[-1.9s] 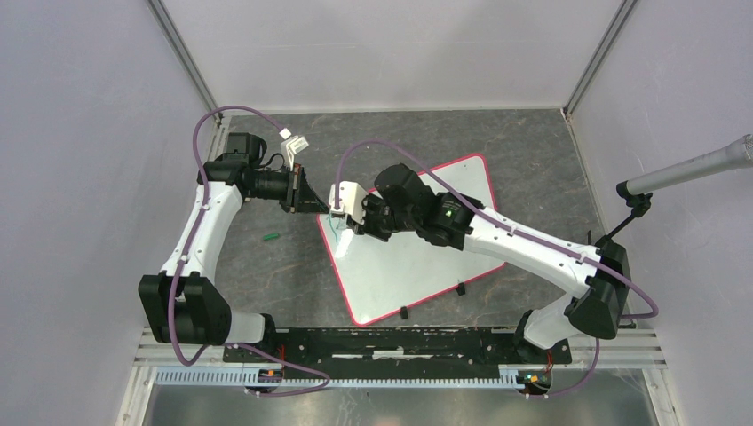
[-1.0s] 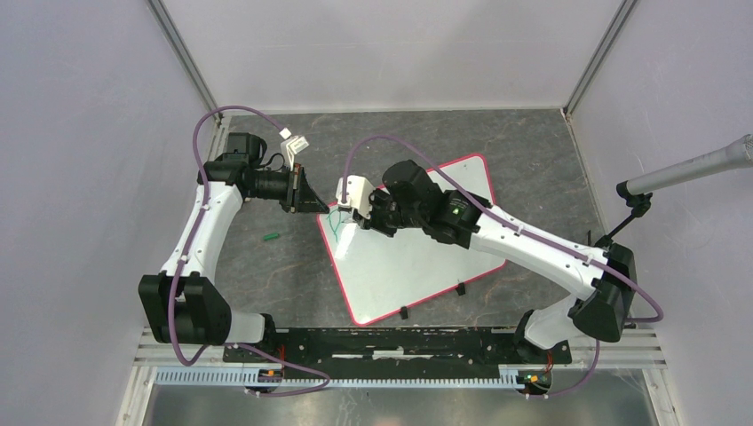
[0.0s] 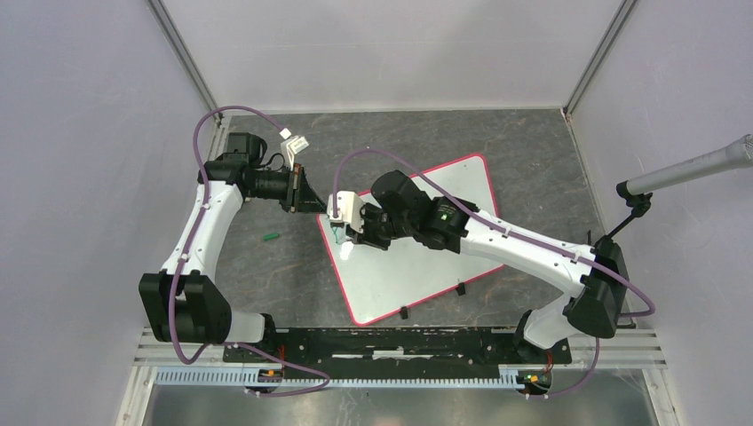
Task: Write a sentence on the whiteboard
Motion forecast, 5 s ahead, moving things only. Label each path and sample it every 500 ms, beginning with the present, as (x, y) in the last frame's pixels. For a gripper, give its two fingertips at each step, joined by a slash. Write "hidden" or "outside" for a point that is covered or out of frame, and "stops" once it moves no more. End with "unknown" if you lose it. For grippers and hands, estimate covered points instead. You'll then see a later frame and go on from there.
white marker with green tip: (360, 238) (369, 232) (379, 224) (376, 225) (373, 227) (370, 225) (370, 225) (376, 231) (376, 234) (376, 224) (377, 222)
robot's right gripper: (354, 237)/(354, 235) (365, 228)/(365, 226) (375, 223)/(375, 221) (370, 224)/(370, 222) (368, 226)/(368, 224) (365, 224)/(365, 222) (367, 220)/(368, 218) (372, 230)/(372, 229) (371, 230)/(372, 228) (373, 220)/(374, 219) (374, 221)/(374, 220)

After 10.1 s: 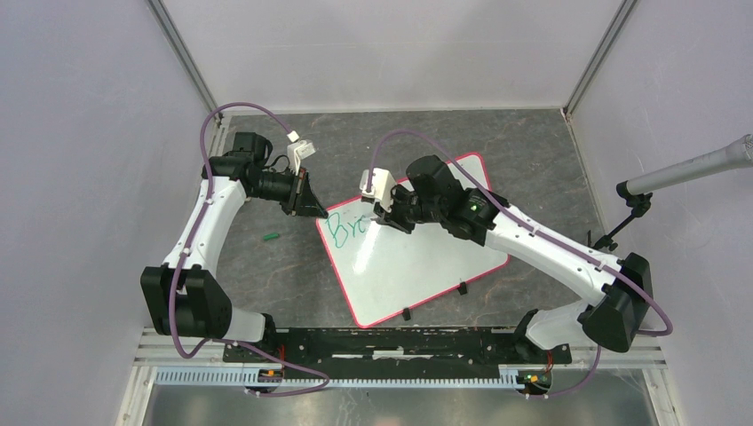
white marker with green tip: (382, 217) (387, 222) (388, 219) (389, 220) (390, 233) (386, 219) (389, 207) (391, 216) (394, 226) (395, 215) (394, 215)
robot's right gripper: (378, 218)/(378, 216) (383, 223)/(383, 222) (385, 215)/(386, 213) (385, 217)/(385, 215) (386, 237)/(386, 235) (379, 218)/(380, 216) (385, 205)/(386, 203) (388, 215)/(388, 213) (391, 229)/(391, 227) (386, 216)/(386, 214) (389, 212)/(390, 210)

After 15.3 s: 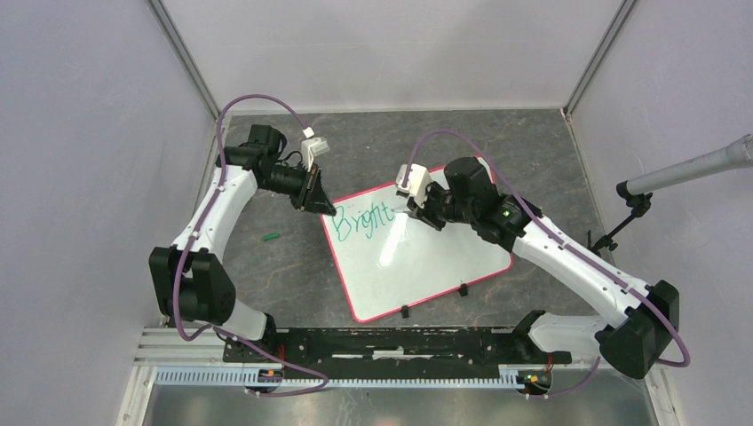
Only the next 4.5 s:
white marker with green tip: (414, 212) (417, 216) (416, 210) (420, 209) (422, 215) (423, 212) (426, 208) (428, 201) (428, 207) (432, 208)
robot's right gripper: (411, 210)/(411, 209) (413, 217)/(414, 215) (409, 206)/(410, 205) (416, 205)/(417, 203) (417, 216)/(418, 215) (419, 210)/(420, 208) (424, 206)/(424, 204) (423, 198)/(424, 196) (419, 204)/(420, 202) (426, 212)/(426, 211)

